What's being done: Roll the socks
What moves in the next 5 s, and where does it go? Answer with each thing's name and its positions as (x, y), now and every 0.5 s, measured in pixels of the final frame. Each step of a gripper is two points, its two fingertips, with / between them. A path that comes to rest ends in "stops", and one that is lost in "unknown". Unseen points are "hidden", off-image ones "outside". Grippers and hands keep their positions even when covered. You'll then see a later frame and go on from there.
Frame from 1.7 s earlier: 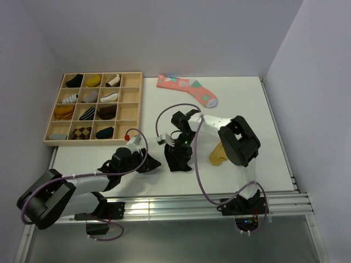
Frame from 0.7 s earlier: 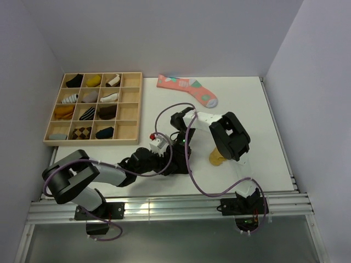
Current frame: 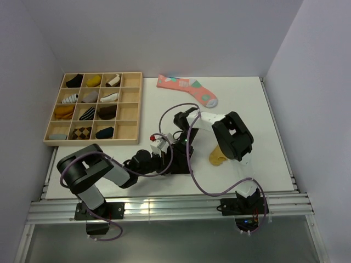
robot's left gripper: (177, 167)/(177, 167) (177, 169)/(177, 169) (179, 170)/(179, 170) (179, 171)/(179, 171) (178, 172)/(178, 172) (178, 173)/(178, 173) (178, 173)/(178, 173) (173, 171)/(175, 170) (164, 167)/(168, 166) (161, 167)/(167, 167) (162, 169)/(169, 170)
robot's right gripper: (182, 169)/(184, 166) (190, 158)/(190, 150) (191, 178)/(189, 167) (186, 178)/(183, 168) (187, 171)/(185, 159) (188, 182)/(184, 170) (185, 180)/(182, 170) (181, 174)/(180, 170) stops

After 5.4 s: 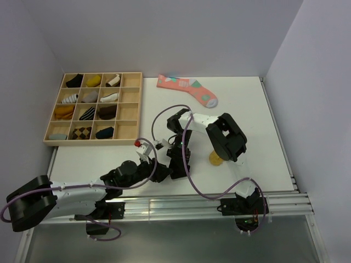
robot's left gripper: (166, 166)/(172, 169) (172, 164)/(179, 168) (173, 166)/(180, 171) (178, 169)/(178, 169) (176, 169)/(176, 169) (176, 168)/(176, 168) (175, 167)/(175, 167) (175, 167)/(175, 167) (173, 167)/(173, 167) (166, 166)/(169, 165) (158, 165)/(163, 164)
robot's right gripper: (183, 172)/(183, 170) (183, 172)/(183, 170) (183, 172)/(183, 170) (182, 172)/(183, 170) (184, 157)/(186, 152) (193, 160)/(194, 150) (187, 173)/(185, 160) (182, 176)/(179, 164) (180, 173)/(178, 165) (178, 170)/(177, 166) (178, 168)/(178, 165)

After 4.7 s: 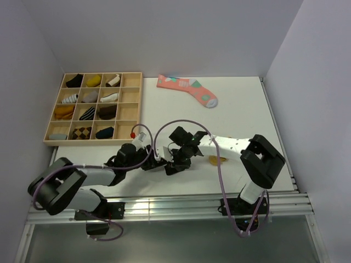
black sock: (174, 167) (175, 165) (176, 163) (179, 161) (180, 161) (183, 163) (183, 164) (181, 163) (170, 151) (146, 97) (132, 68)
robot's left gripper: (162, 163)/(167, 161) (157, 169)/(163, 167) (164, 171)/(170, 165) (171, 170)/(176, 161) (175, 167)/(179, 158) (177, 165)/(180, 157) (179, 162)/(180, 159) (178, 162)/(179, 159) (169, 157)/(170, 154) (146, 108)/(147, 105) (127, 64)/(129, 61)
robot's right gripper: (178, 169)/(178, 166) (178, 167)/(178, 164) (179, 164)/(180, 162) (181, 162)/(182, 161) (181, 162)/(182, 161) (183, 165)/(184, 164) (184, 165)/(185, 164) (185, 164)/(188, 160) (189, 155)/(193, 150) (194, 137)/(200, 131) (200, 134)/(206, 129)

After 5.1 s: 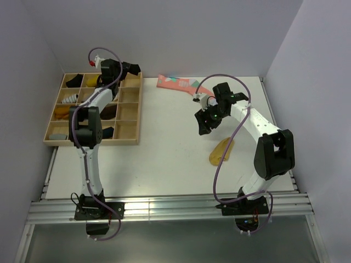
black sock: (132, 68) (131, 76) (131, 79) stops
robot's left gripper: (128, 67)/(129, 65) (128, 74)/(129, 71) (128, 81)/(130, 78) (129, 81)/(130, 78) (128, 82)/(131, 75) (128, 84)/(130, 76) (127, 85)/(130, 79) (128, 81)/(129, 78) (125, 85)/(126, 81) (125, 85)/(127, 78) (124, 75)/(126, 68)

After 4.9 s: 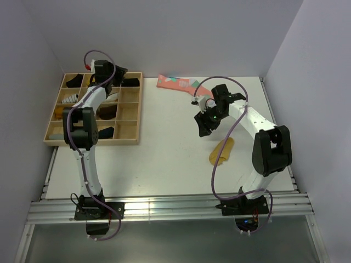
mustard yellow sock: (222, 152) (222, 152) (222, 152) (222, 152) (222, 152) (214, 152) (195, 152) (182, 157) (178, 163) stops
robot's left gripper: (124, 77)/(127, 70) (136, 82)/(140, 76) (148, 103)/(152, 98) (145, 104)/(149, 99) (145, 108)/(149, 103) (144, 111)/(149, 106) (138, 129)/(143, 125) (145, 145)/(148, 143) (162, 160)/(164, 159) (162, 160)/(165, 159) (149, 144)/(152, 142)
robot's right gripper: (200, 136)/(206, 129) (213, 156)/(219, 148) (213, 159)/(217, 153) (210, 163)/(214, 157) (211, 165)/(214, 160) (211, 164)/(212, 161) (191, 161)/(192, 160) (174, 165)/(174, 164) (176, 172)/(177, 172) (179, 167)/(180, 166) (180, 172)/(181, 167)

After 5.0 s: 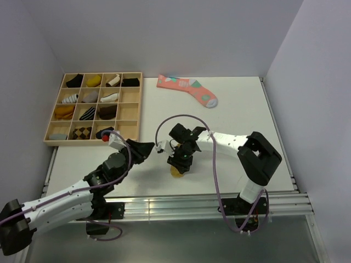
robot's left gripper: (150, 145)/(153, 143) (144, 140)/(148, 137) (144, 141)/(148, 137) (144, 141)/(148, 137) (141, 139)/(145, 136) (138, 139)/(142, 136) (149, 150)/(152, 149) (160, 160)/(164, 160) (168, 168)/(172, 169) stops
robot's right gripper: (181, 173)/(182, 167) (177, 169)/(179, 163) (176, 169)/(178, 162) (174, 171)/(176, 165) (174, 174)/(175, 168) (173, 173)/(174, 172) (174, 171)/(175, 171) stops

